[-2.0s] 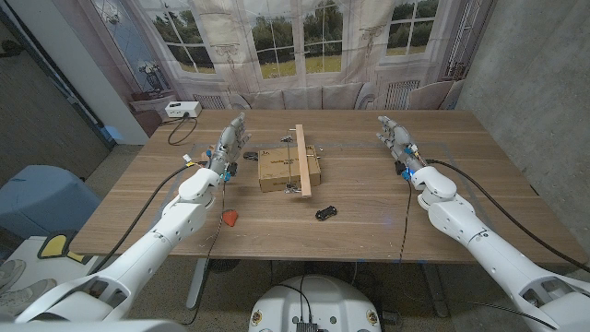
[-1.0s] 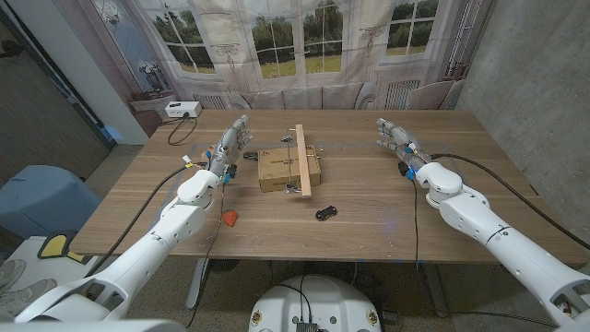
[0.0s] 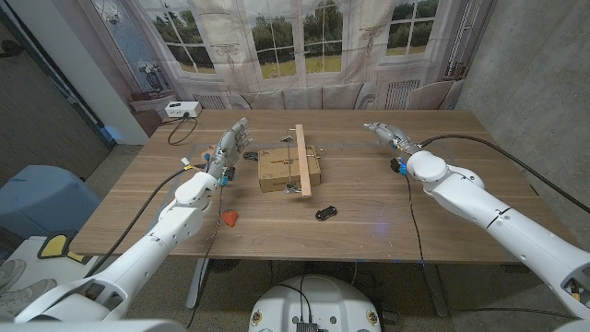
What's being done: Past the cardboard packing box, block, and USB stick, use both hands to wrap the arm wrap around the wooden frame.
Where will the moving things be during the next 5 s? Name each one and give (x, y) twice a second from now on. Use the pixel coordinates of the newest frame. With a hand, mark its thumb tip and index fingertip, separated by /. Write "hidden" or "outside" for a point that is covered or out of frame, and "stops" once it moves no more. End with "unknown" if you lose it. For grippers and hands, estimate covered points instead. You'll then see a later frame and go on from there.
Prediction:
left robot hand: (254, 139)/(246, 119) (250, 139)/(243, 118) (249, 139)/(241, 118) (247, 139)/(239, 117) (242, 137)/(234, 116) stops
right robot hand: (376, 143)/(364, 125) (374, 144)/(356, 127) (369, 145)/(348, 130) (362, 147)/(341, 133) (355, 150)/(333, 136) (349, 152)/(328, 139) (345, 154)/(325, 142) (340, 156)/(322, 145) (336, 157)/(320, 148) (333, 159)/(318, 151) (330, 161)/(318, 155)

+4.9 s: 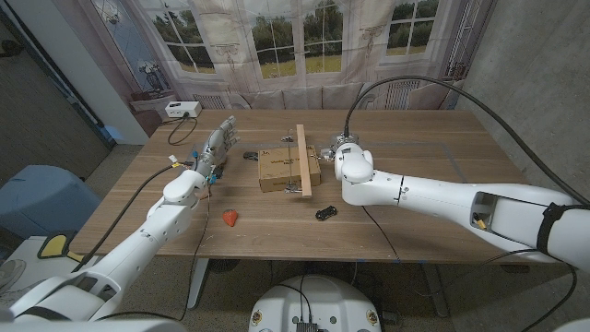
wooden clip hanger: (301, 160) (301, 160) (301, 160) (301, 160) (301, 160) (303, 160) (300, 158) (289, 156) (284, 156) stops
right robot hand: (330, 160)/(318, 155) (328, 161)/(319, 158) (326, 161)/(318, 158) (325, 160)/(318, 157) (325, 160)/(319, 155) (325, 158)/(318, 154) (320, 155)/(313, 151) (309, 153)/(301, 148) (299, 147)/(293, 143) (298, 147)/(291, 141) (302, 149)/(295, 143)

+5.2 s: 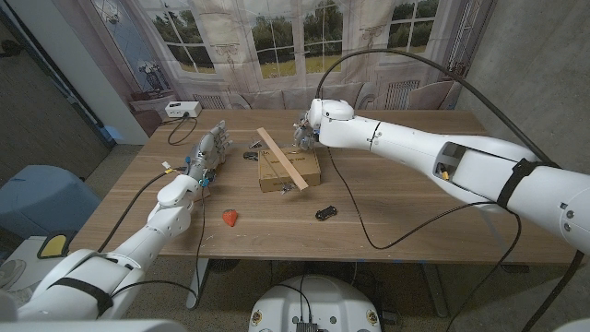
wooden clip hanger: (281, 160) (281, 160) (281, 160) (281, 160) (282, 159) (286, 159) (288, 158) (293, 156) (297, 153) stops
cardboard box: (289, 169) (289, 169) (289, 169) (289, 169) (290, 168) (293, 167) (295, 167) (299, 165) (304, 161) stops
left robot hand: (232, 141)/(224, 120) (233, 141)/(225, 120) (234, 141)/(226, 121) (235, 140)/(227, 120) (235, 140)/(228, 120) (237, 141)/(229, 121) (239, 140)/(232, 119) (242, 139)/(235, 118) (244, 139)/(237, 118) (246, 138)/(240, 117) (248, 136)/(243, 115)
right robot hand: (303, 150)/(296, 144) (304, 151)/(296, 146) (304, 153)/(296, 147) (306, 152)/(297, 147) (307, 152)/(299, 146) (309, 151)/(302, 145) (312, 151)/(306, 144) (317, 150)/(312, 143) (321, 149)/(314, 142) stops

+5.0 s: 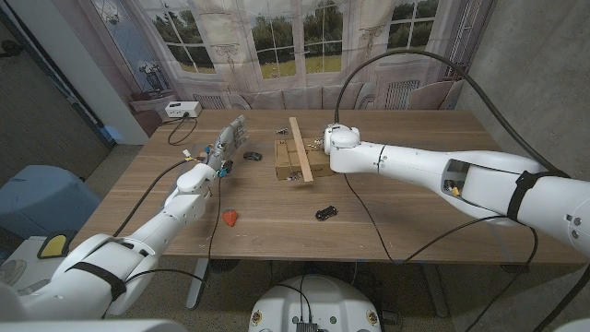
wooden clip hanger: (299, 150) (306, 148) (308, 142) (310, 134) (309, 119) (308, 106) (305, 103) (303, 100) (300, 100) stops
left robot hand: (248, 136)/(243, 115) (250, 136)/(245, 115) (251, 137)/(246, 116) (250, 138)/(245, 117) (248, 138)/(243, 117) (246, 139)/(239, 117) (244, 138)/(237, 116) (243, 137)/(236, 114) (242, 137)/(235, 113) (239, 139)/(236, 116) (228, 142)/(235, 121)
right robot hand: (324, 149)/(315, 141) (325, 148)/(320, 142) (325, 141)/(325, 130) (325, 128)/(324, 115) (324, 114)/(322, 93) (321, 103)/(318, 70) (316, 96)/(308, 63) (309, 90)/(298, 60) (303, 86)/(288, 58) (298, 88)/(280, 61) (299, 85)/(280, 59)

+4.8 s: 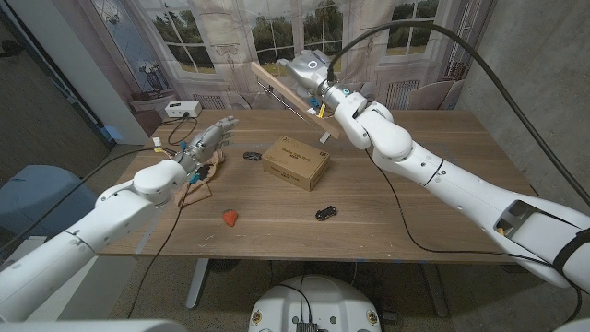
wooden clip hanger: (295, 101) (300, 95) (310, 88) (320, 80) (323, 77) (323, 76) (323, 75) (322, 75) (322, 76) (318, 79) (305, 87)
left robot hand: (233, 141)/(237, 119) (219, 144)/(232, 125) (213, 145)/(223, 130) (207, 147)/(215, 135) (203, 150)/(203, 137) (200, 149)/(193, 136) (198, 149)/(189, 138) (200, 153)/(190, 143) (202, 156)/(192, 148) (206, 154)/(200, 146) (215, 146)/(213, 134)
right robot hand: (297, 88)/(277, 62) (302, 80)/(285, 55) (313, 69)/(297, 46) (324, 59)/(309, 37) (328, 53)/(313, 32) (328, 52)/(313, 31) (328, 51)/(313, 30) (327, 51)/(312, 31) (326, 51)/(311, 31) (323, 54)/(306, 35) (312, 64)/(292, 46)

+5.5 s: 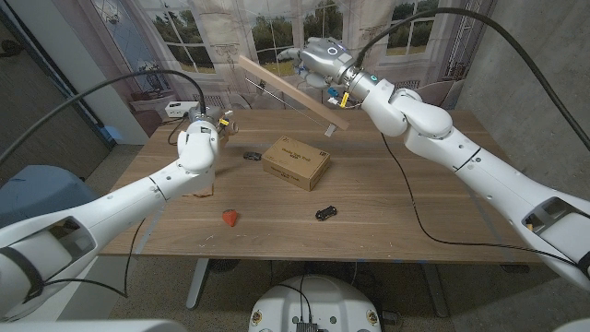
wooden clip hanger: (292, 95) (292, 97) (291, 98) (289, 101) (284, 106) (277, 111) (268, 114) (261, 114) (257, 112) (265, 101) (272, 90)
beige arm wrap bandage: (211, 161) (217, 152) (222, 143) (229, 130) (238, 104) (244, 84) (243, 79) (239, 79) (237, 79) (243, 78) (250, 76)
left robot hand: (224, 138)/(226, 122) (226, 122)/(228, 104) (229, 105)/(230, 87) (231, 88)/(232, 68) (232, 65)/(233, 41) (233, 44)/(233, 17) (232, 29)/(233, 4) (231, 17)/(231, 2) (229, 11)/(229, 1) (223, 22)/(222, 6) (218, 34)/(215, 10)
right robot hand: (301, 75)/(277, 57) (299, 78)/(277, 61) (298, 81)/(277, 64) (295, 85)/(275, 68) (285, 89)/(267, 73) (276, 93)/(258, 79) (269, 95)/(249, 84) (263, 96)/(241, 85) (259, 94)/(237, 83) (270, 82)/(246, 70) (281, 70)/(256, 56)

